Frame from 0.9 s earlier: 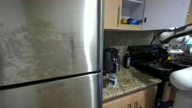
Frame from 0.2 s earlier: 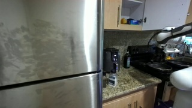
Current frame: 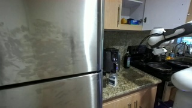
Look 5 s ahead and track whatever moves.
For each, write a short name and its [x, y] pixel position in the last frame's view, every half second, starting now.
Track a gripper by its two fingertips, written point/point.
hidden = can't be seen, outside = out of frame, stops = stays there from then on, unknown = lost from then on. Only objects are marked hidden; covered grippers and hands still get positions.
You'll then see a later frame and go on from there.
gripper: [149, 61]/[143, 62] [139, 61]/[133, 63] [131, 58]/[125, 60] [128, 59]/[123, 62] [124, 59]/[119, 62] [122, 59]/[117, 61] [120, 59]/[115, 61] [119, 62]/[114, 63] [119, 60]/[114, 61] stops

